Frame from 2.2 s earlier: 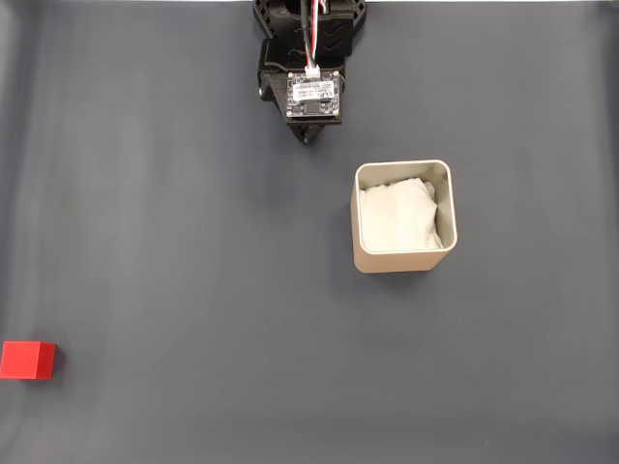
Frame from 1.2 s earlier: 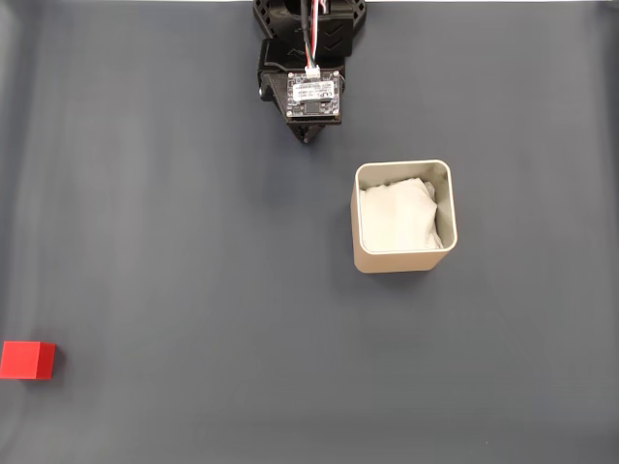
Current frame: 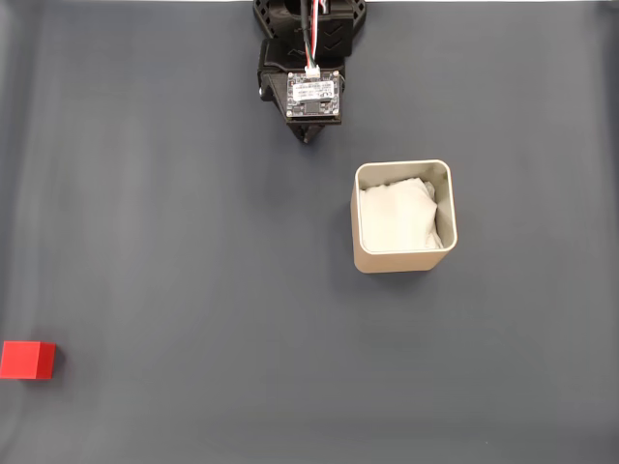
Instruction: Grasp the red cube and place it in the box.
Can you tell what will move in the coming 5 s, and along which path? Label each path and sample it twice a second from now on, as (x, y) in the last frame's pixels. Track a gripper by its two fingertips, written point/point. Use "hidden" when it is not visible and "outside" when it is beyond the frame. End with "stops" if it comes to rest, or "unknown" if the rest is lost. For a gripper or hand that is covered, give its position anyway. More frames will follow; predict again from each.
black robot gripper: (304, 143)/(309, 143) (300, 155)/(306, 155) (296, 167)/(303, 168) (282, 180)/(289, 181) (215, 200)/(222, 204) (115, 242)/(122, 248) (49, 274)/(54, 281) (21, 294)/(28, 304) (18, 310)/(38, 331) (14, 317)/(71, 364) (6, 322)/(67, 375)

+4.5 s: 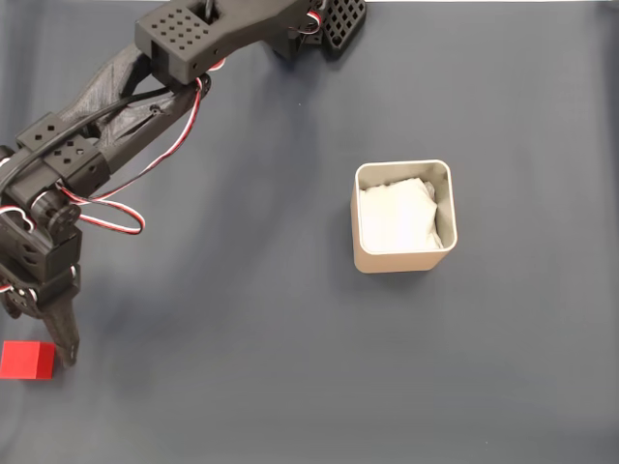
red cube: (27, 360) (27, 360) (27, 360) (27, 360) (26, 360) (23, 362) (19, 363) (37, 337) (98, 295) (175, 250) (272, 210)
black robot gripper: (14, 317)/(71, 364) (6, 322)/(67, 375) (0, 328)/(66, 386) (1, 335)/(72, 394) (5, 339)/(75, 393) (5, 340)/(59, 384) (6, 341)/(44, 376) (25, 316)/(62, 349) (83, 276)/(125, 304) (156, 235)/(204, 256) (250, 201)/(300, 208)

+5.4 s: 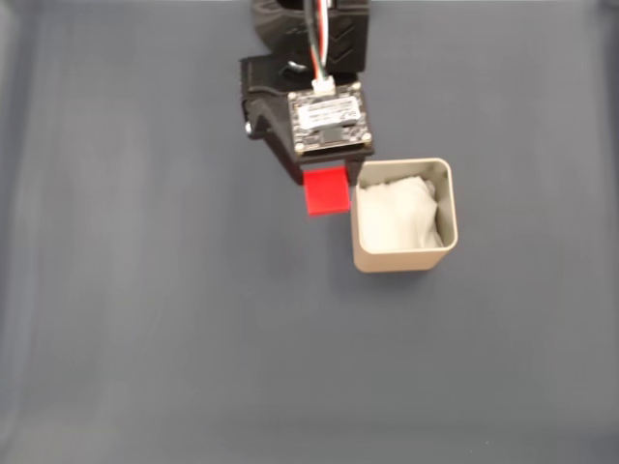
red cube: (326, 189) (357, 190) (371, 198) (384, 198) (401, 183) (405, 180) (401, 191) (399, 199) (400, 201) (404, 218) (405, 222)
black robot gripper: (302, 184)/(352, 184) (332, 188)/(381, 182) (346, 197)/(395, 188) (358, 198)/(407, 187) (375, 184)/(423, 171) (379, 181)/(428, 167) (374, 192)/(424, 179) (372, 199)/(422, 186) (373, 201)/(423, 187) (371, 205)/(483, 155) (368, 208)/(466, 166)

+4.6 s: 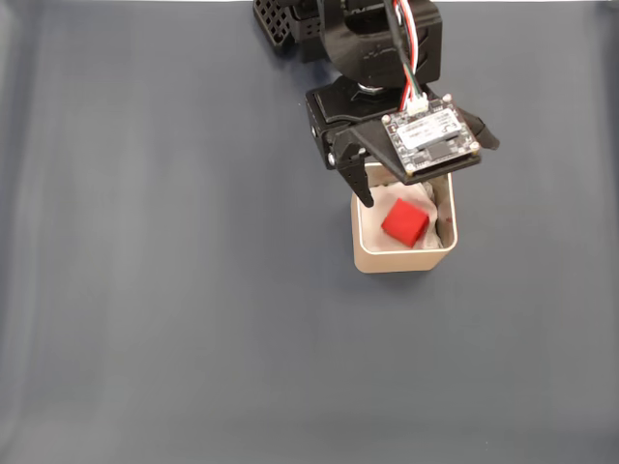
black robot gripper: (370, 206)/(498, 147) (367, 209)/(458, 171) (355, 210)/(407, 193) (306, 206)/(313, 208) (277, 179)/(284, 182) (282, 162)/(289, 165) (287, 150)/(292, 151) (292, 149)/(298, 150) (297, 145)/(303, 146) stops

